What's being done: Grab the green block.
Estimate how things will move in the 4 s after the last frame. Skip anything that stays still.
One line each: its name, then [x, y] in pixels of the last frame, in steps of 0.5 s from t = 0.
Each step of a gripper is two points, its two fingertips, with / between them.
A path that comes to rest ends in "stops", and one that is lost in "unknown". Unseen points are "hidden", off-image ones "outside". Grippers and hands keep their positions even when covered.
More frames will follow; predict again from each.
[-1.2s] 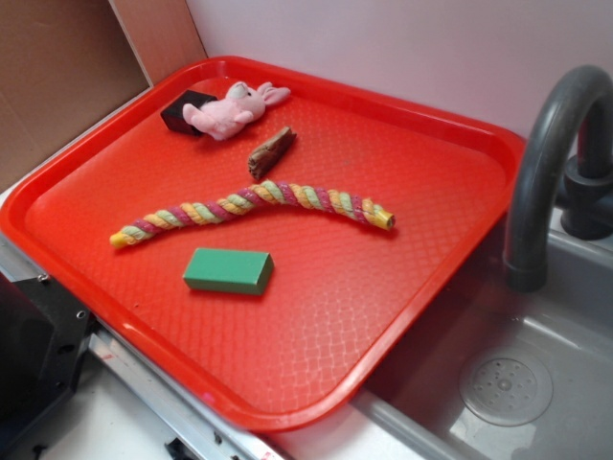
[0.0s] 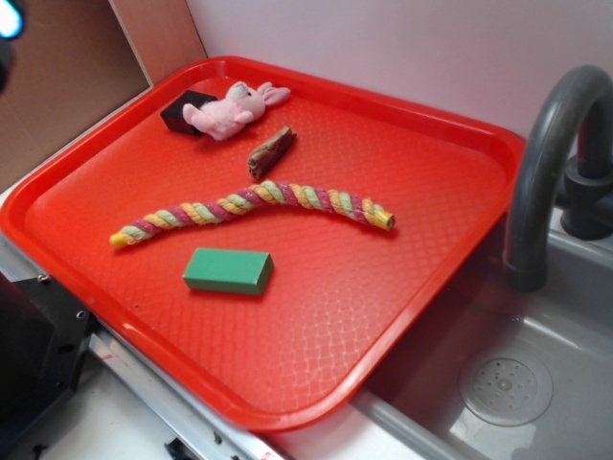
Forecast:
green block: [229, 270] [229, 270] [229, 270] [229, 270] [229, 270] [230, 270] [231, 261] [210, 216] [163, 128]
robot's right gripper: [44, 41]/[30, 84] [161, 81]/[138, 138] [215, 148]/[190, 215] [241, 192]/[221, 257] [278, 252]/[249, 317] [288, 260]/[261, 324] [300, 276]/[279, 323] [270, 192]/[262, 236] [157, 50]/[169, 79]

